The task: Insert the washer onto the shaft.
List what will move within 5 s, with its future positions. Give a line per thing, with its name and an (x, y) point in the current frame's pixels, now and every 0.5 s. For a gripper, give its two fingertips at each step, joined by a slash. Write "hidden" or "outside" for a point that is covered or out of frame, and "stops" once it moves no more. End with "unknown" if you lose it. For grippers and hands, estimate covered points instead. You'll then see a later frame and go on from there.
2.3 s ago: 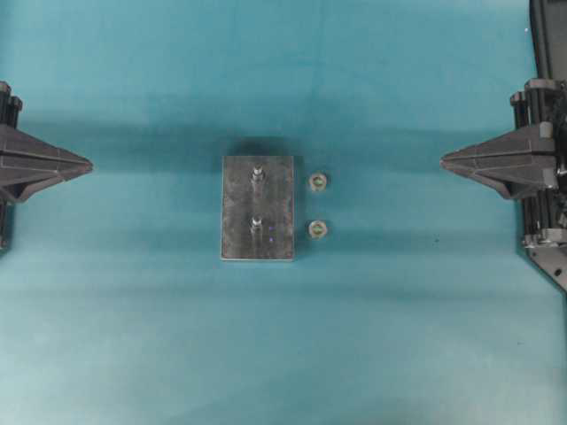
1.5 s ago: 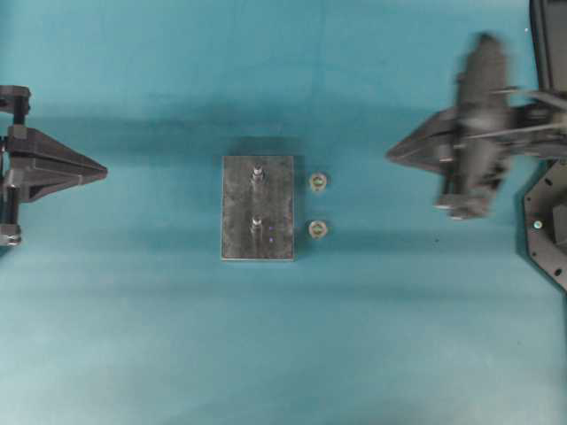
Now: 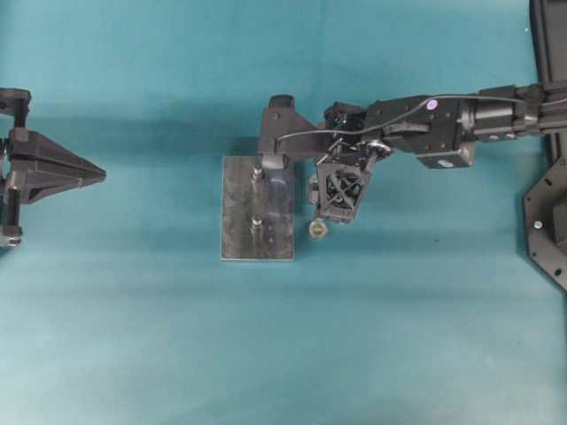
small metal washer: (318, 182) (318, 182) (308, 174) (288, 163) (260, 165) (254, 168) hidden hidden hidden (258, 176) (258, 176)
robot's right gripper: (316, 198)/(321, 161) (319, 190)/(321, 173) (318, 188)/(321, 171) (288, 175)/(290, 156) (259, 175)/(260, 155) (258, 175)/(259, 156) (260, 172)/(261, 153) (256, 180)/(258, 141) (258, 199)/(260, 156) (261, 171)/(265, 129) (272, 200)/(275, 155)

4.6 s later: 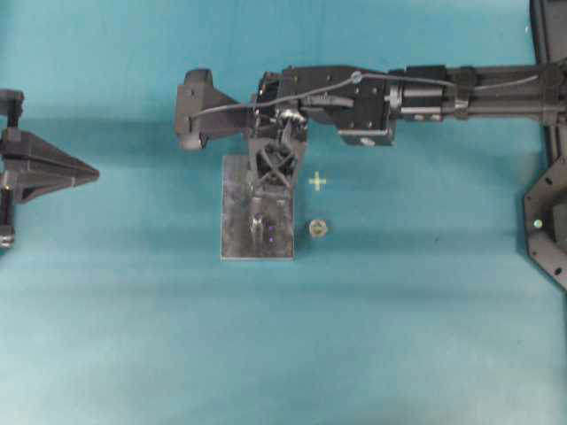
small metal washer: (318, 229) (318, 229) (318, 229) (318, 229) (318, 229) (317, 231) (318, 224) (299, 213) (266, 208) (256, 215) hidden
robot's right gripper: (263, 175)/(266, 133) (281, 189)/(285, 144) (309, 220)/(314, 177) (318, 247)/(321, 205) (318, 250)/(322, 209) (319, 240)/(321, 219) (327, 236)/(329, 218) (307, 222)/(309, 202) (268, 217)/(269, 196) (262, 223)/(262, 202) (257, 224)/(257, 204)

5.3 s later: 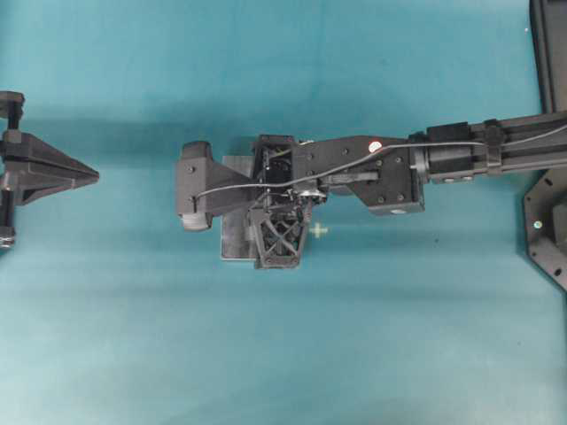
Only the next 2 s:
robot's right gripper: (258, 225)/(257, 205) (261, 240)/(260, 197) (258, 237)/(259, 201) (260, 236)/(261, 205) (256, 242)/(258, 212)

